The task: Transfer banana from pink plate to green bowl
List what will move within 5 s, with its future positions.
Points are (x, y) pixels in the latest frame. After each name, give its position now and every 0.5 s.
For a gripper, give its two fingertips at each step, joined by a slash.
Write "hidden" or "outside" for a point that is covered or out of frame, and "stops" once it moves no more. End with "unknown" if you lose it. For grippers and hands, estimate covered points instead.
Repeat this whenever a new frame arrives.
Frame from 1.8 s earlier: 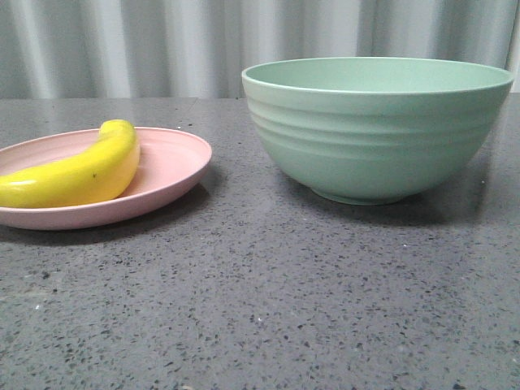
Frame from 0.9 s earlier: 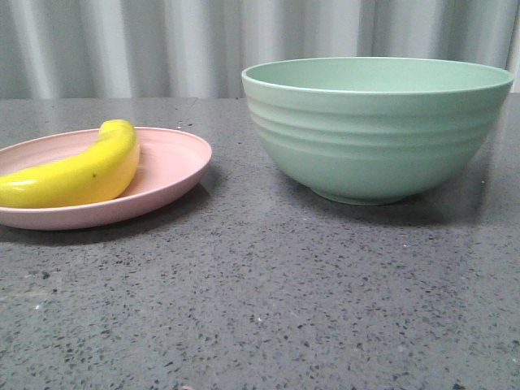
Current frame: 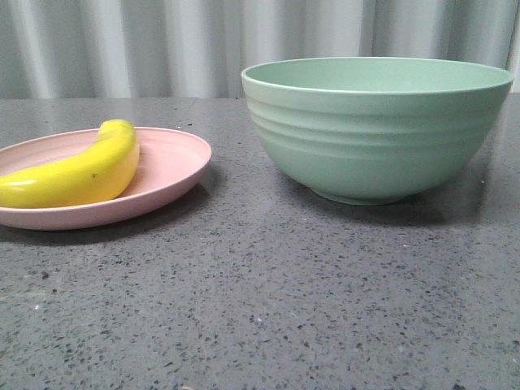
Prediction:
yellow banana: (71, 173) (71, 173) (71, 173) (71, 173) (71, 173) (71, 173) (71, 173) (71, 173) (71, 173) (73, 172) (74, 148)
left black gripper: outside outside outside outside outside outside outside outside (99, 154)/(69, 141) (105, 164)/(76, 150) (114, 147)/(84, 132)

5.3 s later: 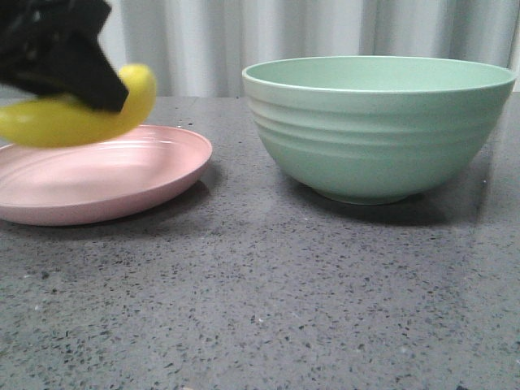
yellow banana: (73, 115) (125, 98) (177, 81) (230, 68) (284, 58) (338, 48) (358, 62) (353, 94) (351, 112) stops
left black gripper: (119, 109)/(89, 95) (180, 90)/(149, 77) (240, 70)/(208, 58) (276, 58)/(244, 47) outside outside outside outside outside outside outside

